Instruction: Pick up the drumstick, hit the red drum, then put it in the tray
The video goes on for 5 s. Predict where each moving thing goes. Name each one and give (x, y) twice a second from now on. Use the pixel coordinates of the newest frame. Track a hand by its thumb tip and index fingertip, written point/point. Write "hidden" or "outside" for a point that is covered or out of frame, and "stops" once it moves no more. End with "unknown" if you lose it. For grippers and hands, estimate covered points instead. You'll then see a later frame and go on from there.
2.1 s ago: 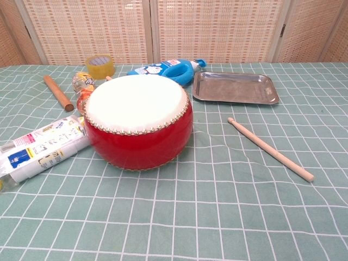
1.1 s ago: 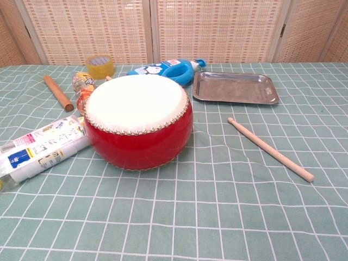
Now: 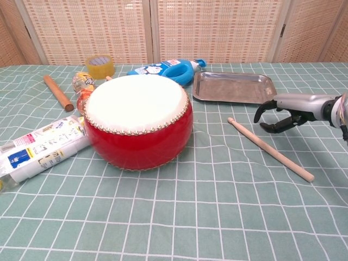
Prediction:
light wooden drumstick: (271, 150) (268, 150) (251, 152) (252, 155) (252, 156) (251, 157) (250, 157) (248, 140) (264, 94) (274, 90) (273, 98)
black and silver robot hand: (261, 125)/(255, 122) (250, 134)/(245, 132) (231, 147)/(225, 145) (246, 147)/(245, 135) (250, 159)/(249, 143) (239, 161)/(234, 147) (229, 159)/(226, 150) (232, 140)/(229, 132) (261, 84)/(248, 82) (276, 78)/(270, 74) (275, 85)/(270, 81)

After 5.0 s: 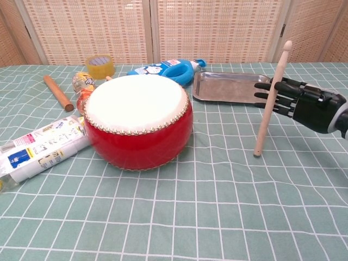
light wooden drumstick: (273, 98) (278, 101) (271, 102) (274, 104) (278, 106) (285, 104) (286, 91) (262, 57) (197, 45) (186, 57) (189, 38)
black and silver robot hand: (275, 85)/(270, 81) (277, 95)/(266, 88) (266, 109)/(255, 101) (263, 116)/(261, 107) (257, 119)/(264, 111) (256, 119)/(266, 113) (257, 104)/(265, 103) (241, 78)/(247, 75) (196, 55)/(200, 48) (187, 62)/(185, 54) (188, 45)/(190, 37)

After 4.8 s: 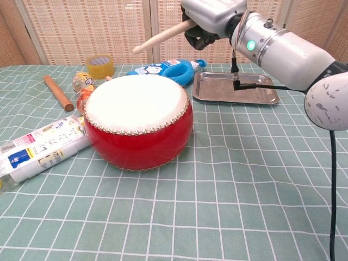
light wooden drumstick: (186, 26) (194, 55) (192, 55) (185, 24) (189, 48) (192, 64) (226, 36) (240, 56) (239, 70) (241, 69) (228, 96)
black and silver robot hand: (185, 34)/(189, 27) (193, 61)/(191, 53) (191, 62)/(190, 54) (183, 34)/(188, 27) (188, 55)/(188, 48) (192, 71)/(192, 62) (225, 48)/(228, 40) (241, 69)/(245, 61) (241, 83)/(244, 74) (238, 84)/(237, 74) (233, 94)/(231, 59)

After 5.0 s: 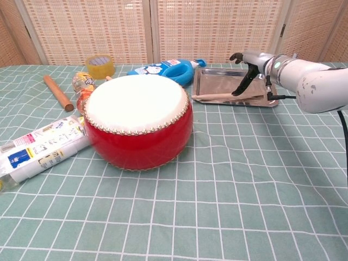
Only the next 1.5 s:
light wooden drumstick: (228, 96) (220, 83) stops
black and silver robot hand: (233, 94)/(231, 59) (239, 80)/(234, 43) outside outside

